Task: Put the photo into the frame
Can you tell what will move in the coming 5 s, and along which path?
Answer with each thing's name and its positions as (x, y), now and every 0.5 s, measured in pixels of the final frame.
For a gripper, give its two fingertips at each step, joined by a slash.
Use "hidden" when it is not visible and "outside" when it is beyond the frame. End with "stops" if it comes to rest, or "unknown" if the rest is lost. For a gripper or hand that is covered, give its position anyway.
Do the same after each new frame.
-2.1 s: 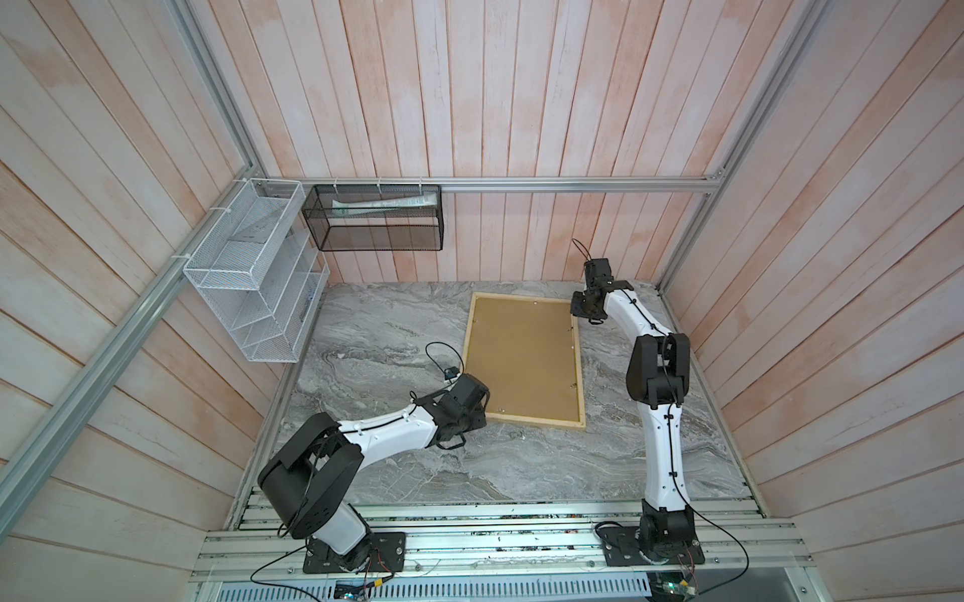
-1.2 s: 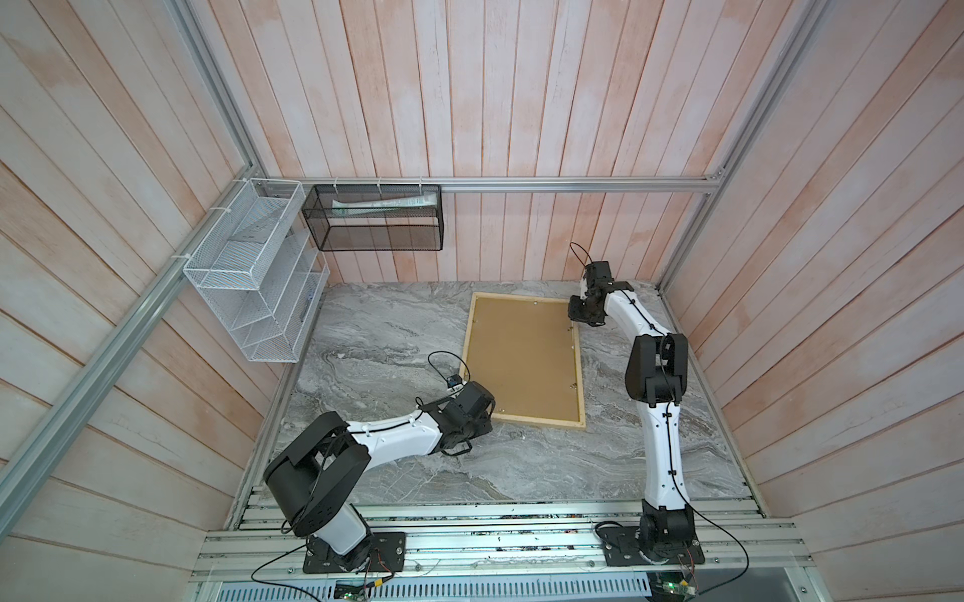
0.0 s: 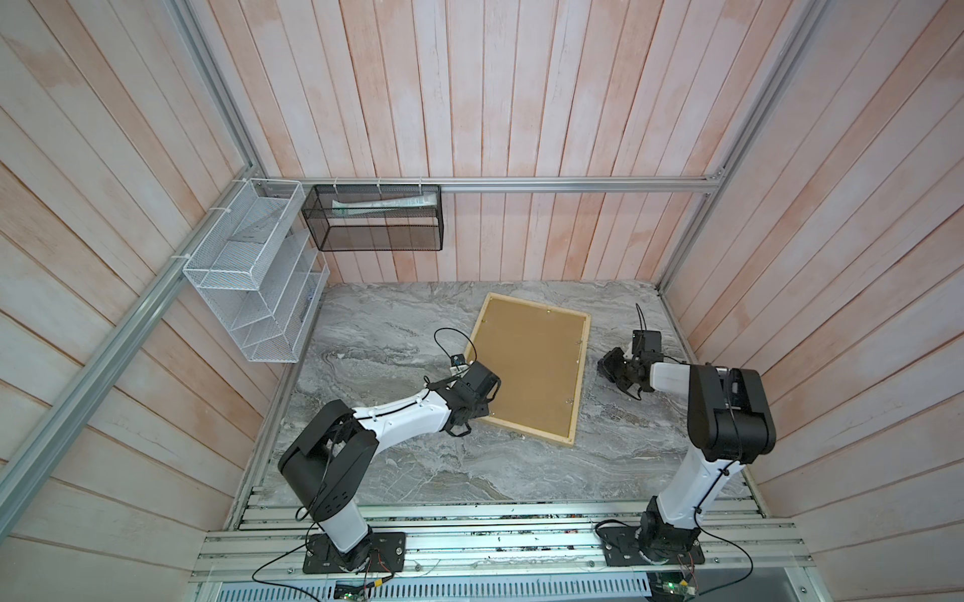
wooden picture frame: (526, 363) (526, 363) (526, 363) (526, 363) (527, 357) (534, 352) (542, 358) stops
robot's left gripper: (462, 404)/(479, 401) (473, 425)/(492, 420) (491, 413)/(509, 408) (488, 420)/(506, 415) (483, 411)/(500, 406) (472, 382)/(489, 378) (467, 369)/(482, 366) (471, 381)/(485, 380) (473, 369)/(477, 368) (471, 365)/(481, 365) (477, 374)/(483, 374)
robot's right gripper: (600, 367)/(601, 367) (598, 367)/(603, 372) (599, 356)/(605, 361) (583, 352)/(589, 356) (538, 399)/(543, 401) (520, 401)/(525, 402) (485, 391)/(489, 392) (525, 352)/(528, 355) (526, 349)/(530, 352) (507, 347)/(512, 350) (506, 344)/(510, 346)

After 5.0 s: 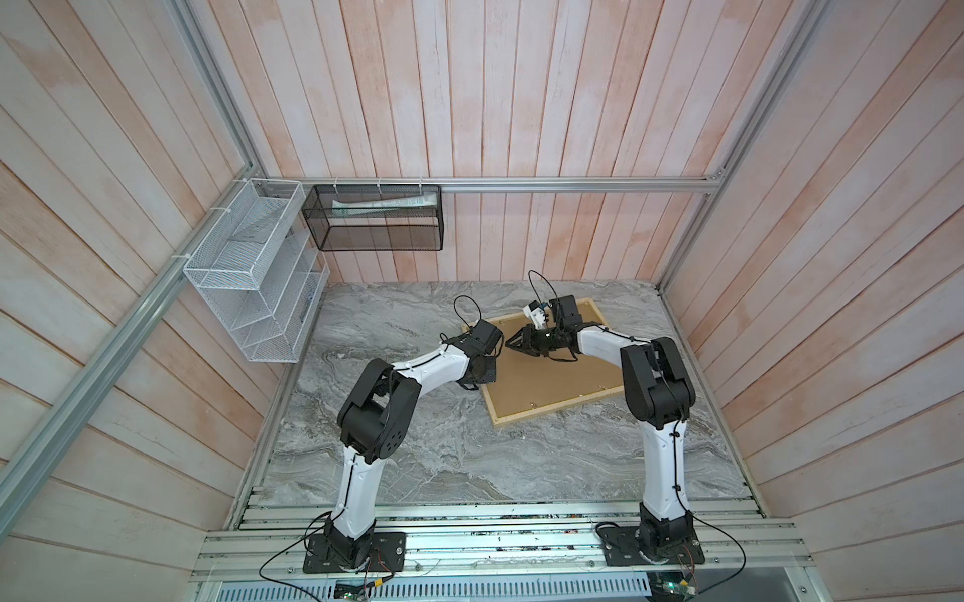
robot's left gripper: (477, 374)/(483, 374) (466, 356)/(470, 357) (466, 356)/(470, 357) (466, 356)/(470, 357) (466, 356)/(470, 357) (466, 356)/(470, 357) (466, 356)/(470, 356) (466, 359)/(474, 361) (478, 408)/(487, 409) (486, 413)/(495, 414) (472, 390)/(480, 390)
robot's right gripper: (506, 344)/(510, 346) (495, 343)/(500, 346) (475, 332)/(479, 335) (472, 335)/(476, 338) (472, 336)/(476, 338) (468, 337)/(472, 339) (487, 331)/(492, 335) (539, 280)/(549, 283) (553, 293)/(567, 294) (558, 311)/(572, 313) (580, 324)/(592, 328)

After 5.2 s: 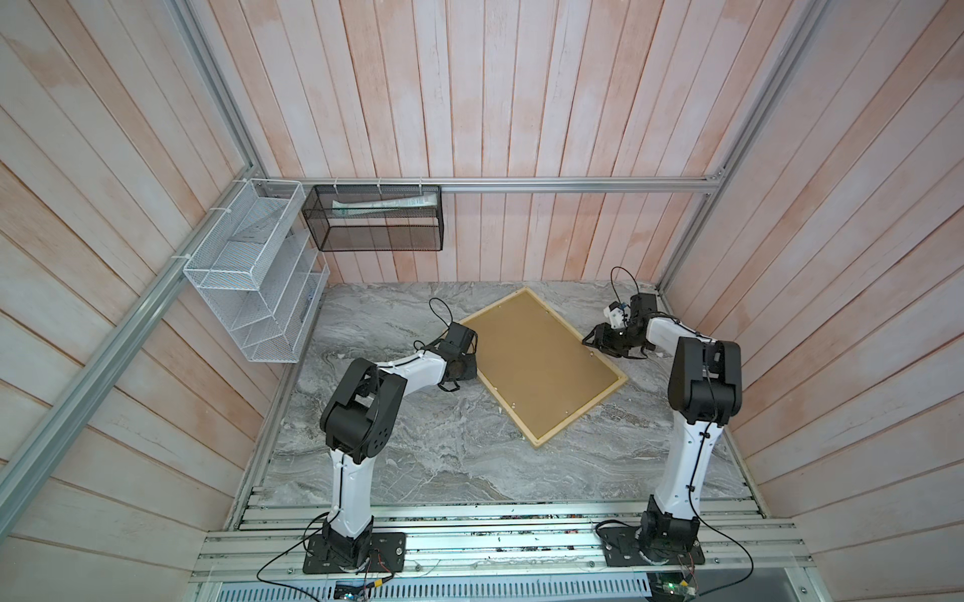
robot's left gripper: (462, 370)/(470, 369) (459, 362)/(467, 362) (460, 366)/(470, 367) (465, 372)/(473, 373) (468, 371)/(472, 371) (467, 369)/(472, 369) (464, 366)/(468, 366) (462, 366)/(467, 365) (454, 375)/(464, 374) (461, 401)/(467, 401) (465, 401)/(468, 401)
robot's right gripper: (583, 342)/(594, 348) (581, 384)/(593, 391) (532, 339)/(542, 342) (485, 343)/(493, 348) (470, 334)/(478, 341) (470, 331)/(477, 339) (465, 327)/(470, 336) (474, 347)/(480, 354) (476, 386)/(484, 392) (467, 393)/(476, 396) (463, 392)/(471, 396)

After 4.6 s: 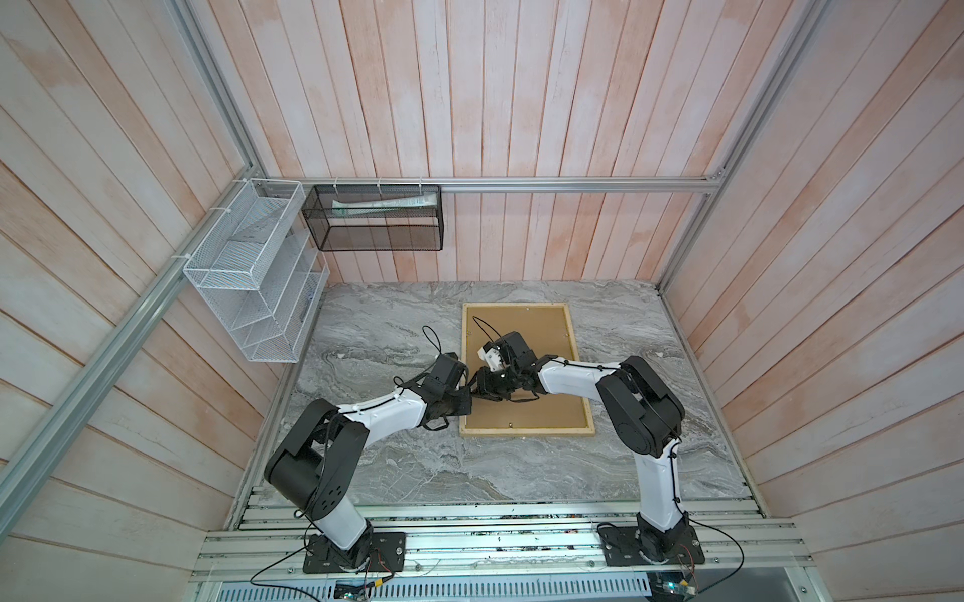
wooden picture frame: (523, 367) (520, 366) (513, 364) (512, 365) (512, 366) (511, 361) (505, 357) stops
robot's left gripper: (461, 402)/(467, 402) (467, 400)/(470, 400) (460, 401)/(467, 401) (448, 403)/(457, 403) (450, 405)/(455, 405) (449, 401)/(454, 401) (447, 396)/(452, 396) (445, 393)/(450, 393) (443, 392)/(448, 392) (440, 395)/(452, 394) (450, 379)/(466, 380)
robot's right gripper: (464, 393)/(472, 395) (463, 391)/(470, 395) (456, 388)/(462, 394) (455, 389)/(461, 395) (455, 391)/(461, 398) (451, 383)/(456, 391) (449, 378)/(453, 387) (447, 374)/(450, 382) (452, 379)/(458, 385) (503, 344)/(513, 346) (547, 351)/(557, 350)

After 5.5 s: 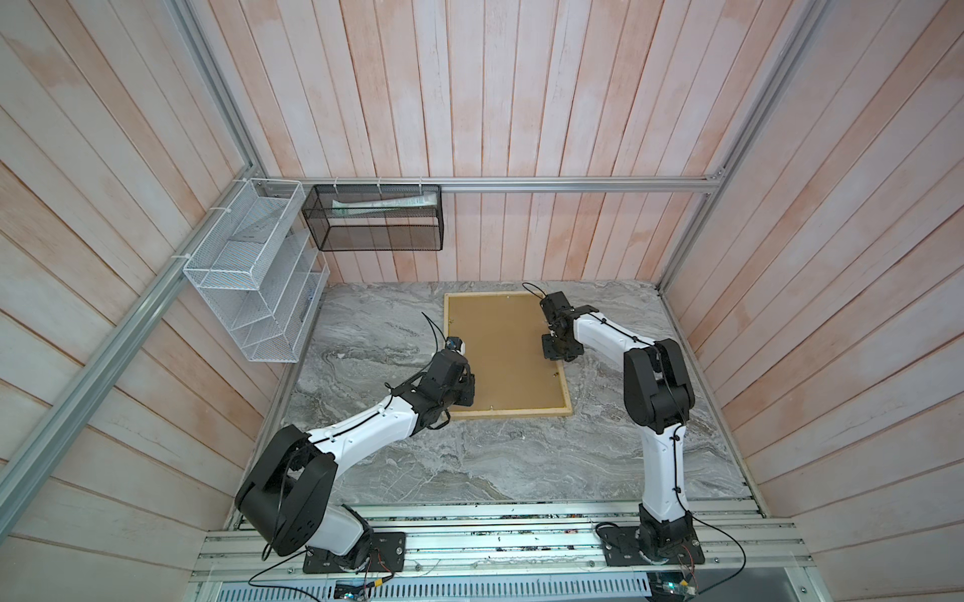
robot's left gripper: (457, 379)/(474, 381) (479, 393)/(499, 402) (504, 413)/(522, 429) (508, 405)/(526, 422) (515, 402)/(532, 419) (524, 395)/(538, 409) (515, 391)/(529, 403) (501, 393)/(520, 408) (494, 398)/(515, 414) (498, 404)/(519, 423) (504, 408)/(523, 428)
robot's right gripper: (556, 355)/(564, 354) (557, 354)/(561, 354) (561, 340)/(565, 340) (567, 326)/(571, 325) (565, 326)/(568, 326) (563, 323)/(564, 323) (562, 332)/(565, 332) (556, 361)/(564, 361) (553, 360)/(559, 360) (554, 358)/(558, 358) (557, 337)/(561, 337)

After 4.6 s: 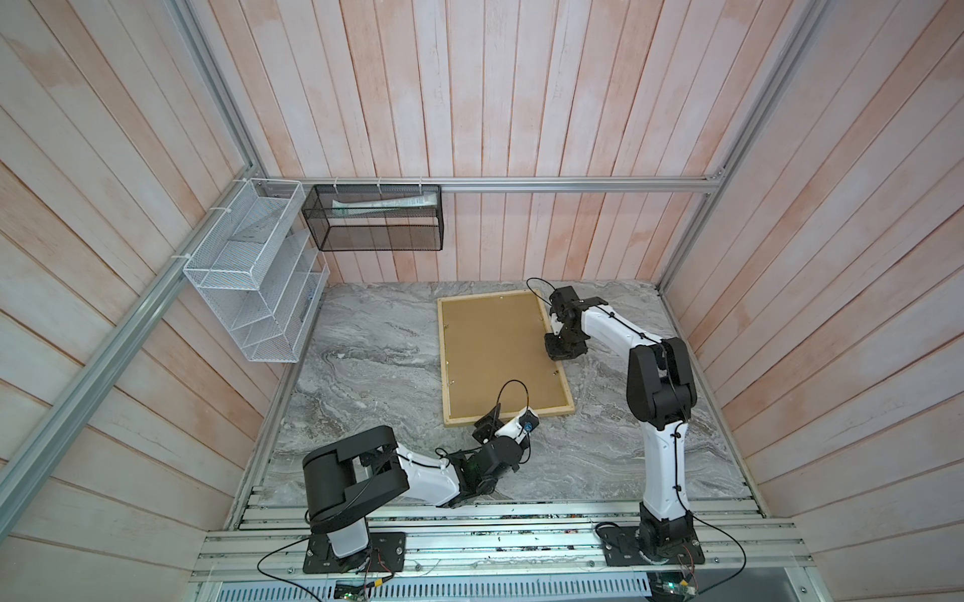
wooden picture frame: (500, 354) (502, 346) (502, 345) (503, 344) (507, 341) (496, 332) (472, 320) (470, 329) (462, 351) (452, 335) (433, 339)
robot's left gripper: (500, 405)/(520, 424) (506, 407)/(524, 427) (508, 388)/(524, 406) (515, 387)/(521, 394) (518, 381)/(523, 387) (522, 373)/(528, 378) (474, 362)/(483, 362) (470, 392)/(479, 391) (460, 409)/(468, 406) (453, 412)/(463, 410) (433, 419)/(442, 418)
robot's right gripper: (555, 358)/(559, 357) (556, 337)/(561, 336) (556, 337)/(560, 336) (558, 336)/(562, 335) (567, 318)/(576, 317) (631, 286)/(649, 290) (605, 310)/(621, 314) (596, 316)/(610, 321) (546, 364)/(556, 370) (540, 358)/(550, 363) (538, 343)/(550, 346)

